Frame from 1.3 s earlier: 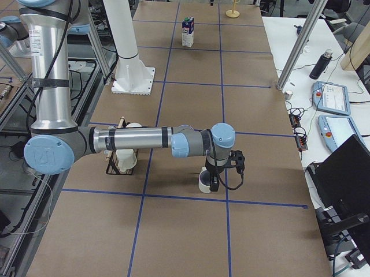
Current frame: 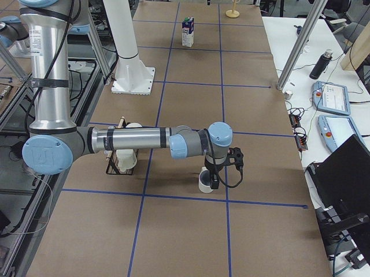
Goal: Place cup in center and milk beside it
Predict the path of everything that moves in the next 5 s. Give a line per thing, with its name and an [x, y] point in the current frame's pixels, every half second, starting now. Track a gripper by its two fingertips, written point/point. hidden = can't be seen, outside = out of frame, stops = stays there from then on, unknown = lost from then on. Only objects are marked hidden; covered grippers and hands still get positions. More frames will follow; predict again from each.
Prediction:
white cup: [205, 181] [205, 181] [205, 181] [205, 181] [205, 181] [205, 177] [206, 150] [207, 124] [207, 98] [205, 91] [203, 84]
robot's right gripper: [211, 168]/[213, 186] [211, 169]/[214, 187] [210, 170]/[214, 188] [208, 178]/[211, 196] [208, 180]/[210, 198] [207, 181]/[209, 195] [210, 183]/[210, 185] [217, 154]/[217, 155] [210, 106]/[210, 106] [201, 81]/[201, 81] [202, 77]/[202, 77]

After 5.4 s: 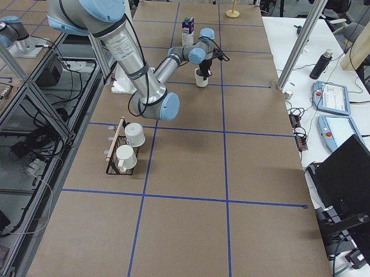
robot's left gripper: [213, 0]/[212, 5] [213, 0]/[212, 5] [213, 0]/[212, 5] [213, 0]/[213, 5] [213, 0]/[213, 4] [208, 7]/[208, 10] [197, 14]/[196, 17] [192, 15]/[191, 20] [192, 15]/[190, 20] [190, 17]/[188, 22] [190, 17]/[187, 22]
robot's right gripper: [204, 79]/[204, 80] [206, 81]/[206, 82] [207, 81]/[207, 81] [207, 77]/[209, 79] [208, 67]/[214, 76] [212, 72]/[218, 82] [213, 90]/[217, 101] [212, 98]/[216, 110] [210, 111]/[214, 123] [208, 119]/[212, 131] [207, 121]/[212, 134]

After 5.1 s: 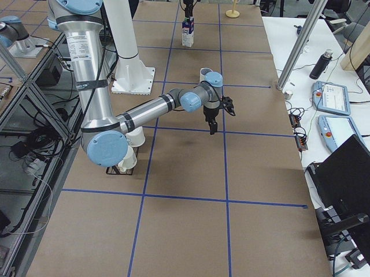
blue and white milk carton: [188, 32] [188, 32] [188, 32] [188, 32] [188, 32] [194, 34] [203, 38] [214, 49] [219, 58] [220, 64] [219, 65]
robot's left gripper: [190, 17]/[187, 22] [189, 18]/[187, 24] [190, 20]/[187, 26] [190, 22]/[188, 27] [189, 23]/[188, 27] [192, 22]/[190, 25] [205, 28]/[205, 32] [217, 37]/[217, 42] [223, 49]/[224, 54] [222, 54]/[223, 59] [221, 54]/[222, 60]
robot's right gripper: [207, 122]/[212, 134] [208, 125]/[212, 138] [208, 127]/[211, 140] [208, 128]/[212, 141] [208, 128]/[211, 141] [209, 131]/[212, 145] [206, 152]/[209, 169] [204, 160]/[206, 178] stops

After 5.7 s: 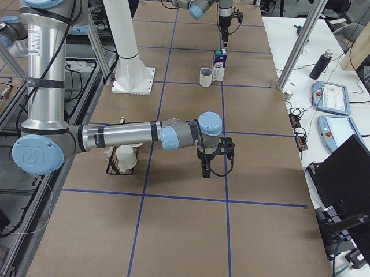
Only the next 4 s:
robot's left gripper: [222, 42]/[223, 49] [223, 18]/[223, 24] outside/[217, 5] outside outside outside outside outside outside

